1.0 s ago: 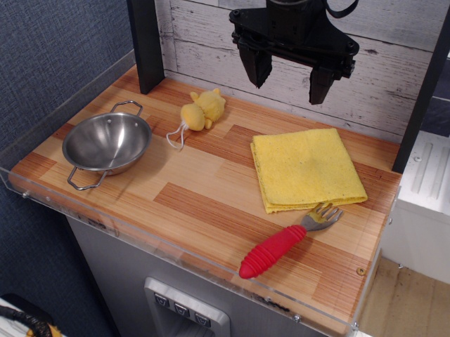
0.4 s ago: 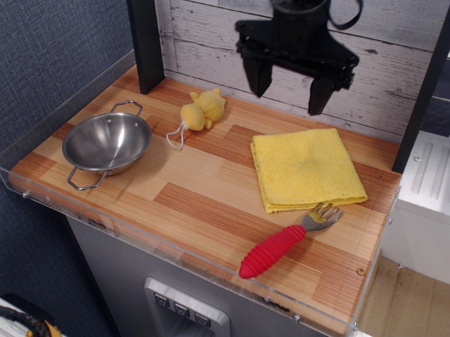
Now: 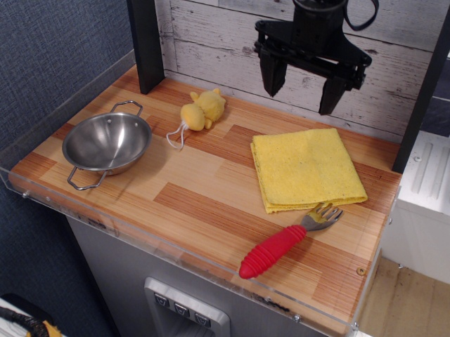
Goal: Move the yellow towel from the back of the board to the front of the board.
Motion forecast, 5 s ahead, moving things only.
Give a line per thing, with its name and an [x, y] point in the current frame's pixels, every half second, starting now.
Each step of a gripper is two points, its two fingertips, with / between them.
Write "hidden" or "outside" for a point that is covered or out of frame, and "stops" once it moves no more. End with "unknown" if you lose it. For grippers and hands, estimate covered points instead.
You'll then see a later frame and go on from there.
yellow towel: [307, 170] [307, 170] [307, 170] [309, 167] [299, 166] [272, 170] [252, 184] [236, 204] [219, 214] stops
black robot gripper: [272, 95]/[325, 114] [277, 127]/[326, 147] [282, 161]/[326, 184] [284, 164]/[327, 185] [274, 164]/[318, 181] [247, 167]/[291, 184] [229, 179]/[272, 197] [211, 201]/[255, 221] [193, 217]/[237, 240] [192, 198]/[238, 221] [191, 180]/[240, 201]

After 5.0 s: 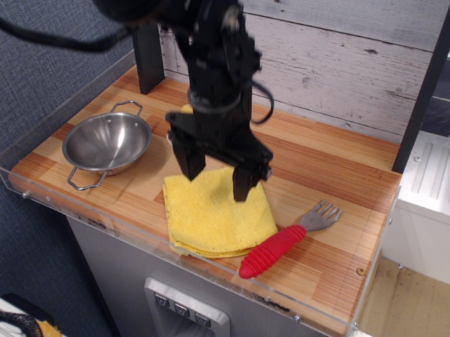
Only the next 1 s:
black robot gripper: [191, 180]/[240, 201] [180, 146]/[234, 166] [169, 112]/[228, 131]

